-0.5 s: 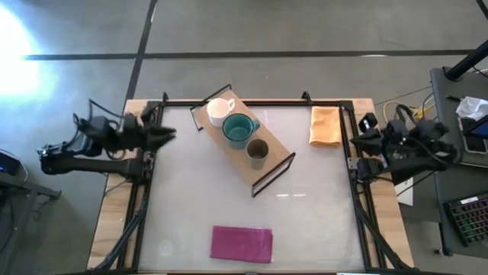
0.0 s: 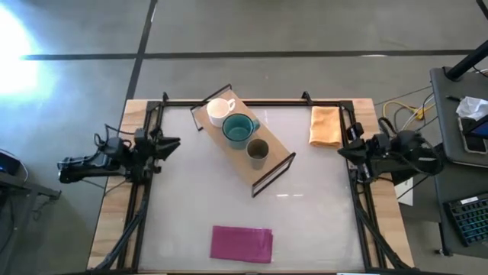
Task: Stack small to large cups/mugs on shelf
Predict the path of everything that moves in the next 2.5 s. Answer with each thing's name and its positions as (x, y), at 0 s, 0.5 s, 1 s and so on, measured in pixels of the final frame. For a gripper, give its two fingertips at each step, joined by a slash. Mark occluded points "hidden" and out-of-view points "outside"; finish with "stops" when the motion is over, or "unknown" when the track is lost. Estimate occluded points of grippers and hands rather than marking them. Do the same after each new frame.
robot's left gripper: (182, 140)/(182, 143) (191, 145)/(191, 147) (195, 148)/(195, 151) stops
robot's right gripper: (338, 151)/(338, 151) (320, 158)/(320, 158) (309, 166)/(309, 166) stops

